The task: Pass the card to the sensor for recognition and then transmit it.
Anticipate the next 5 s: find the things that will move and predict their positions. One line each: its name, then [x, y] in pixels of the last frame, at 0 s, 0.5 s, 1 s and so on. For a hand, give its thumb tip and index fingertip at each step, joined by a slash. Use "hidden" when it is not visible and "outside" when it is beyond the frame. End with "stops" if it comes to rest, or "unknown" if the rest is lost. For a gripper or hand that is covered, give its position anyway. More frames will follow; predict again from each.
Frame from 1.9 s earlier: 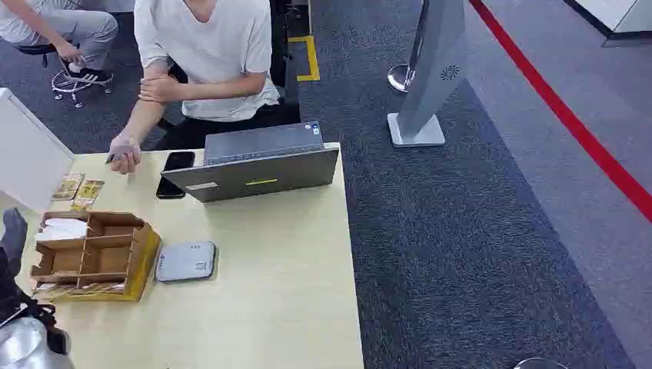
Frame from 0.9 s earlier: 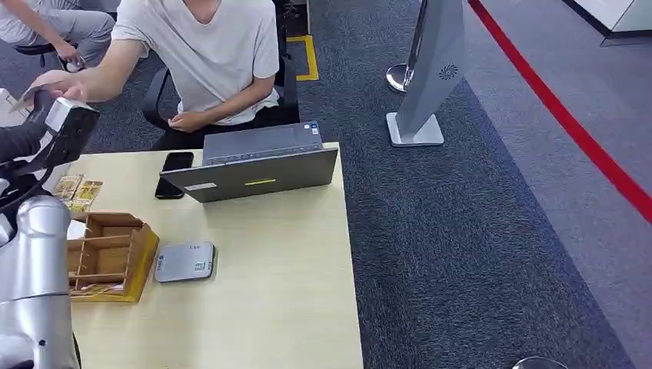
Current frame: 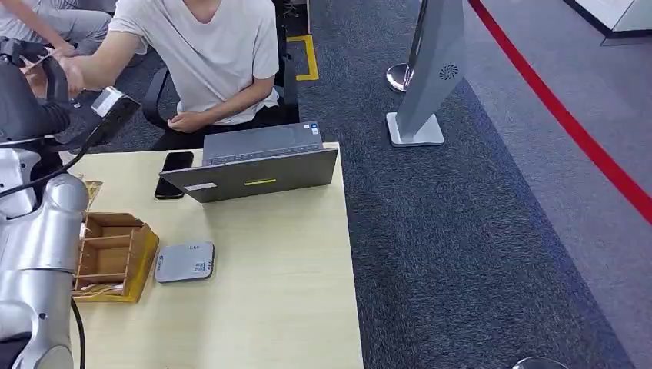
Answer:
grey card: [39, 61] [39, 59] [36, 59] [116, 157] [140, 192] [152, 201] [169, 204] [177, 211] [183, 223] [178, 242] [172, 254]
robot hand: [49, 58]/[41, 49] [49, 54]/[37, 64] [52, 53]/[35, 69] [124, 150]/[111, 156] [146, 185]/[134, 188] [160, 196]/[150, 194] [178, 202]/[172, 194] [184, 209]/[179, 200] [190, 221]/[186, 211] [185, 242]/[184, 231] [178, 255]/[178, 244]
human hand on the left: [44, 58]/[26, 67] [152, 69]/[150, 77] outside outside outside outside outside outside outside outside outside
human hand on the right: [176, 116]/[168, 123] [242, 102]/[243, 109] outside outside outside outside outside outside outside outside outside

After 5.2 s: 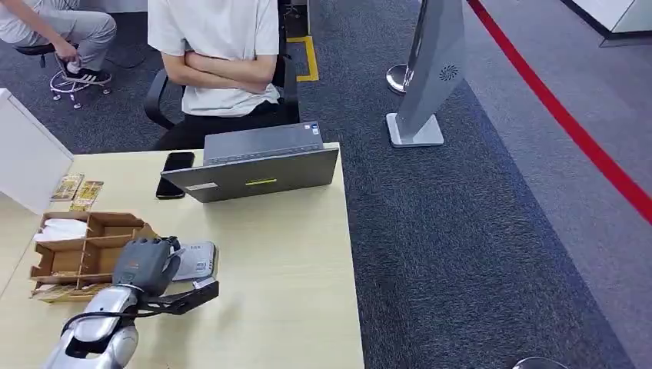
grey card: [171, 256] [176, 214] [175, 189] [158, 149] [132, 86] [169, 81] [224, 106] [225, 115] [226, 122] stops
robot hand: [176, 257]/[176, 246] [183, 214]/[178, 206] [182, 187]/[172, 183] [165, 147]/[154, 143] [140, 86]/[129, 80] [165, 113]/[125, 50] [165, 167]/[107, 105] [177, 248]/[132, 194] [189, 317]/[150, 272] [182, 326]/[135, 285] [156, 324]/[113, 282]
human hand on the left: outside [218, 112]/[217, 123] [217, 112]/[217, 123] [216, 112]/[216, 123] [215, 113]/[214, 124] [212, 116]/[211, 127] [226, 102]/[227, 110] [225, 111]/[228, 119] [224, 118]/[227, 127] stops
human hand on the right: outside [170, 82]/[165, 92] [156, 124]/[172, 151] [149, 113]/[168, 141] [139, 74]/[140, 88] [167, 87]/[173, 74] [226, 103]/[230, 110] [227, 110]/[234, 120] [226, 115]/[237, 128] [221, 112]/[238, 128] [221, 111]/[236, 128]

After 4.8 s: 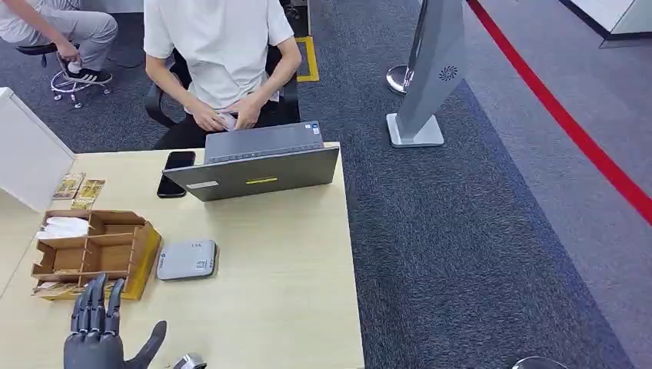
robot hand: [163, 322]/[121, 280] [145, 326]/[101, 284] [126, 330]/[81, 287] [122, 325]/[77, 282] [122, 307]/[78, 264] [126, 290]/[83, 247] [127, 292]/[85, 247] [124, 300]/[86, 254] [120, 300]/[87, 251] [116, 301]/[89, 249] [114, 300]/[87, 248]

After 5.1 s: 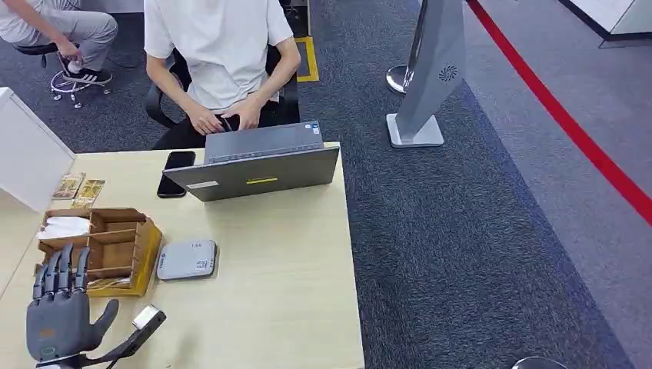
grey card: [226, 123] [225, 123] [226, 123] [221, 121] [227, 126] [227, 126] [223, 122] [228, 124] [225, 123] [244, 119] [244, 119]
yellow packet: [93, 283] [93, 283] [93, 283] [93, 283] [93, 282] [96, 276] [95, 274] [90, 266] [71, 253] [61, 39] [127, 35]
robot hand: [114, 300]/[87, 248] [89, 298]/[70, 239] [85, 287]/[66, 228] [92, 289]/[75, 229] [95, 284]/[84, 244] [91, 278]/[88, 260] [87, 275]/[89, 263] [74, 261]/[76, 246] [36, 255]/[52, 242] [31, 33]/[35, 15] [109, 29]/[109, 12]
human hand on the left: [221, 121]/[222, 130] [224, 119]/[223, 129] [219, 123]/[219, 132] [219, 122]/[217, 132] [222, 121]/[220, 131] [218, 124]/[216, 132] [221, 120]/[219, 130] [219, 124]/[219, 132] [220, 123]/[220, 132] [139, 79]/[124, 87] [118, 16]/[120, 42]
human hand on the right: [223, 115]/[240, 128] [221, 114]/[238, 128] [221, 112]/[237, 128] [221, 107]/[228, 129] [224, 116]/[243, 129] [223, 115]/[243, 128] [221, 111]/[233, 129] [224, 113]/[242, 128] [222, 111]/[239, 129] [238, 112]/[248, 126] [238, 111]/[247, 126]
bystander's hand: [80, 54]/[79, 63] [79, 54]/[78, 63] [80, 54]/[79, 63] [80, 54]/[79, 63] [79, 53]/[77, 62] [91, 38]/[95, 45] outside outside outside outside outside

